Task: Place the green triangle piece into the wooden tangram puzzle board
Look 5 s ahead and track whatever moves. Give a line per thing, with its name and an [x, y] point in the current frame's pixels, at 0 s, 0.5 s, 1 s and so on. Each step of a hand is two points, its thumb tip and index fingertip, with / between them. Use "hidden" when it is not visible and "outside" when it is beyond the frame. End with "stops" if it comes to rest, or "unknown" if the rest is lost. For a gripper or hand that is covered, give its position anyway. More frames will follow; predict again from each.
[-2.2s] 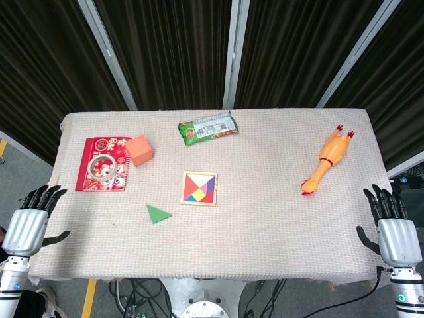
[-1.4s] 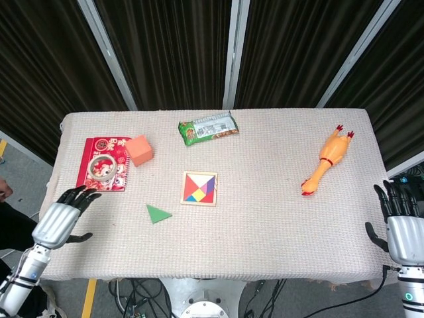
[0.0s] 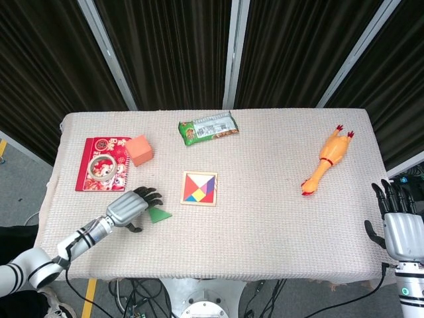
green triangle piece: [158, 214] [158, 214] [158, 214] [158, 214] [158, 214] [158, 215] [158, 211] [163, 203] [173, 193] [185, 187] [196, 182]
left robot hand: [142, 229]/[163, 203] [147, 228]/[166, 204] [149, 226]/[163, 206] [151, 224]/[162, 208] [152, 224]/[162, 209] [153, 223]/[162, 209] [153, 220]/[161, 205] [159, 212]/[165, 196] [171, 203]/[175, 187] [183, 197]/[186, 181] [193, 192]/[196, 176]

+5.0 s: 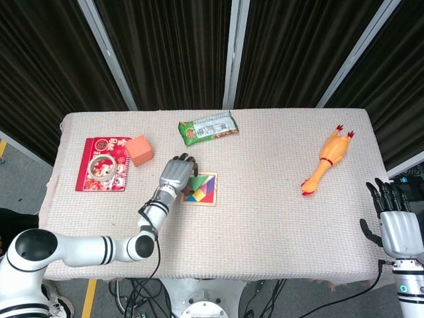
green triangle piece: [196, 182] [200, 180] [205, 180] stops
left robot hand: [193, 192]/[196, 176] [197, 190]/[200, 174] [202, 189]/[205, 174] [201, 189]/[204, 174] [201, 189]/[204, 174] [199, 185]/[207, 168] [199, 184]/[209, 164] [204, 190]/[214, 162] [209, 188]/[217, 157] [212, 184]/[218, 153] [210, 183]/[217, 153]
right robot hand: [362, 219]/[367, 182] [364, 220]/[370, 184] [363, 221]/[369, 184] [364, 221]/[370, 184] [366, 221]/[372, 184] [366, 220]/[372, 183] [368, 219]/[374, 182] [367, 219]/[374, 182] [369, 219]/[377, 182] stops

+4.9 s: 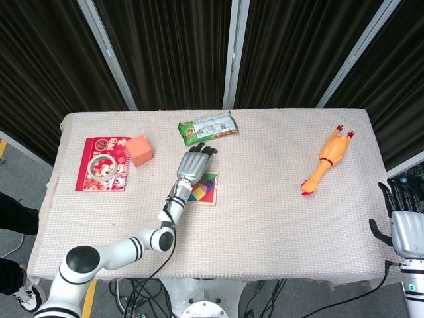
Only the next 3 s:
left robot hand: [211, 184]/[217, 152] [205, 180]/[215, 154] [207, 187]/[218, 162] [208, 189]/[216, 178] [204, 187]/[211, 176] [202, 185]/[208, 175] [200, 183]/[206, 173]

